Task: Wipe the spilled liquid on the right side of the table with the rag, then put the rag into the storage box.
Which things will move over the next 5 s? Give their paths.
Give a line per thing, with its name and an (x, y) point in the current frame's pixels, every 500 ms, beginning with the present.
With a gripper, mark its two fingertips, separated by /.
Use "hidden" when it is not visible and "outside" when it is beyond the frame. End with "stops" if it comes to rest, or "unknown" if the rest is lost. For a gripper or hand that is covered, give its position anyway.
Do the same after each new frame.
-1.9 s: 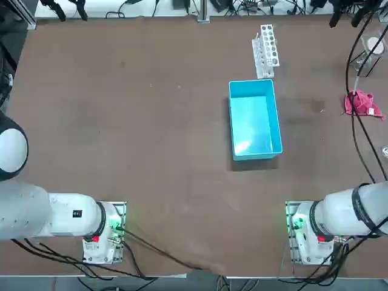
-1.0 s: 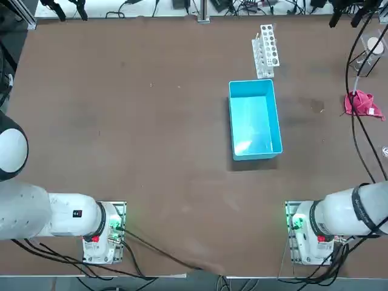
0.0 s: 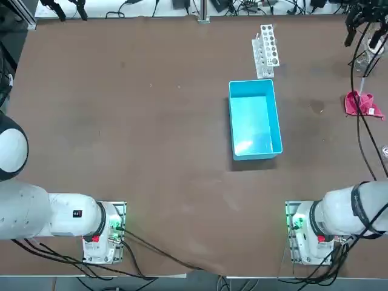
right gripper: (347, 46)/(371, 48) (354, 66)/(378, 64) (357, 83)/(380, 84) (354, 95)/(374, 97) (351, 100)/(369, 103) (351, 101)/(368, 104) (351, 102)/(366, 105) (354, 102)/(362, 104) (357, 100)/(360, 101) (360, 96)/(363, 98) (362, 93)/(365, 94)

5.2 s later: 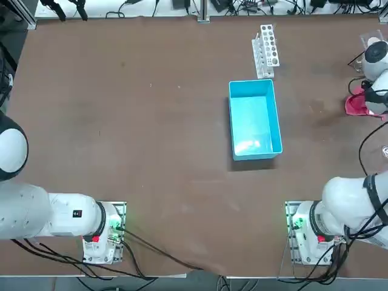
pink rag: (362, 104) (361, 105) (361, 106) (354, 107) (341, 108) (321, 109) (304, 108) (296, 108) (297, 107) (306, 108) (317, 110)
right gripper: (364, 91)/(367, 92) (361, 92)/(364, 94) (357, 94)/(361, 95) (343, 98)/(346, 99) (316, 105)/(319, 106) (294, 104)/(298, 104) (279, 98)/(284, 99) (281, 92)/(285, 94) (301, 97)/(305, 98) (322, 102)/(326, 103) (341, 104)/(345, 105)

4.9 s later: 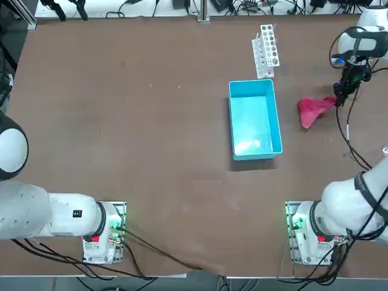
pink rag: (313, 110) (327, 109) (346, 104) (348, 102) (350, 101) (348, 100) (332, 102) (317, 100) (305, 99) (300, 100) (299, 101)
right gripper: (336, 105)/(340, 105) (354, 103)/(358, 104) (375, 93)/(379, 94) (364, 91)/(368, 92) (353, 89)/(356, 90) (337, 88)/(341, 89) (308, 92)/(312, 93) (291, 91)/(296, 92) (279, 90)/(283, 92) (279, 90)/(283, 92) (287, 89)/(292, 91)

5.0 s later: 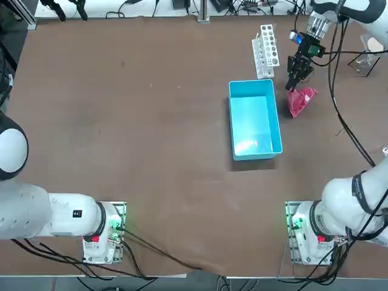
pink rag: (299, 101) (300, 101) (302, 100) (314, 98) (332, 99) (351, 94) (353, 85) (343, 65) (331, 59) (319, 53) (332, 49)
right gripper: (287, 89)/(292, 91) (297, 91)/(301, 93) (315, 93)/(319, 94) (338, 93)/(342, 93) (364, 92)/(368, 92) (385, 75)/(387, 77) (382, 57)/(384, 58) (366, 34)/(370, 35) (361, 23)/(365, 24) (356, 11)/(360, 13) (361, 12)/(365, 13)

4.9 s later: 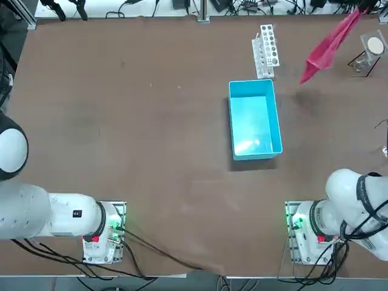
pink rag: (327, 49) (346, 50) (320, 50) (299, 57) (283, 69) (273, 85) (263, 102) (258, 110) stops
right gripper: (360, 11)/(364, 12) (364, 13)/(369, 15) (351, 7)/(355, 8) (320, 17)/(325, 19) (298, 31)/(305, 33) (285, 48)/(296, 49) (273, 64)/(287, 66) (272, 61)/(290, 62) (292, 39)/(313, 37) (326, 26)/(347, 22) (330, 26)/(352, 24)

